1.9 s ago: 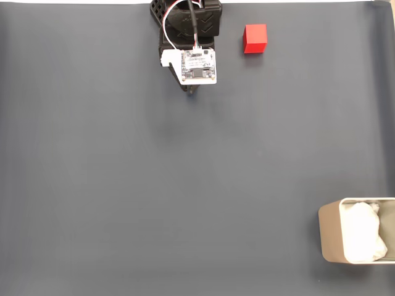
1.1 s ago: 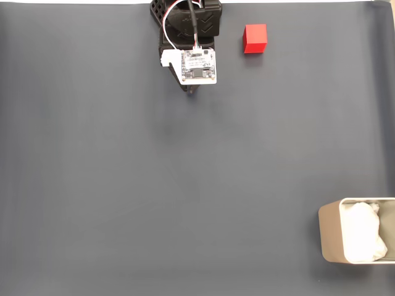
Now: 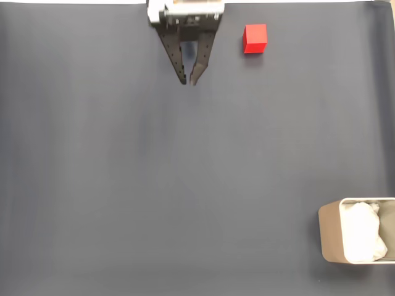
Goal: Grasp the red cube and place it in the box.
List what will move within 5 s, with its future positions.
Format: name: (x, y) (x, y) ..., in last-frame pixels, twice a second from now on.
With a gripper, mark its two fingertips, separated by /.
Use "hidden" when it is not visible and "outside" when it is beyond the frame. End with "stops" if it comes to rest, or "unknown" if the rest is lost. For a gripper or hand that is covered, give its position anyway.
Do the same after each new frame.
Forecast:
black robot gripper: (185, 84)/(193, 85) (202, 83)/(211, 83) (220, 82)/(230, 82) (259, 64)/(268, 61) (289, 36)/(297, 31) (297, 10)/(304, 4) outside outside (278, 13)/(281, 0) (273, 23)/(275, 0) (268, 33)/(269, 0)

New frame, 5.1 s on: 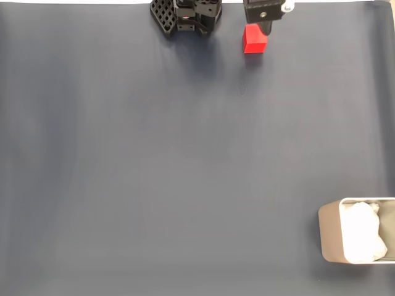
red cube: (255, 38) (255, 38) (255, 38) (255, 38) (254, 38) (254, 38) (254, 38) (254, 38) (254, 39) (263, 40) (285, 53)
black robot gripper: (267, 35)/(268, 0) (265, 40)/(265, 4) (263, 46)/(262, 8) (260, 48)/(259, 12) (257, 50)/(256, 15) (256, 50)/(256, 17) (256, 51)/(256, 23) (256, 51)/(256, 27) (256, 51)/(256, 29) (264, 53)/(266, 30) (284, 64)/(290, 42)

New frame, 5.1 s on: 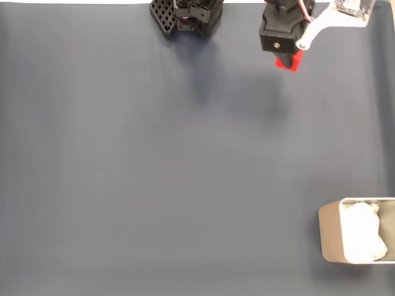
red cube: (290, 55) (313, 83) (326, 120) (348, 153) (363, 177) (367, 195) (370, 212) (371, 216) (371, 220) (369, 224) (359, 224)
black robot gripper: (288, 67)/(296, 45) (309, 96)/(321, 73) (318, 132)/(336, 110) (339, 166)/(358, 143) (353, 190)/(374, 167) (358, 208)/(378, 185) (360, 224)/(381, 202) (361, 228)/(382, 206) (361, 232)/(382, 210) (363, 236)/(384, 211) (370, 238)/(393, 201)

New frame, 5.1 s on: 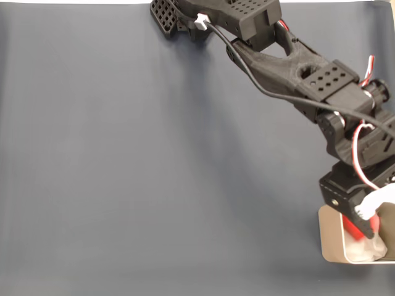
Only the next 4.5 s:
black robot gripper: (371, 238)/(394, 199) (374, 240)/(394, 197) (375, 240)/(394, 197) (352, 248)/(375, 217) (314, 261)/(343, 250) (188, 205)/(197, 205) (186, 136)/(193, 137) (187, 107)/(193, 109) (185, 94)/(190, 96) (184, 91)/(189, 93)

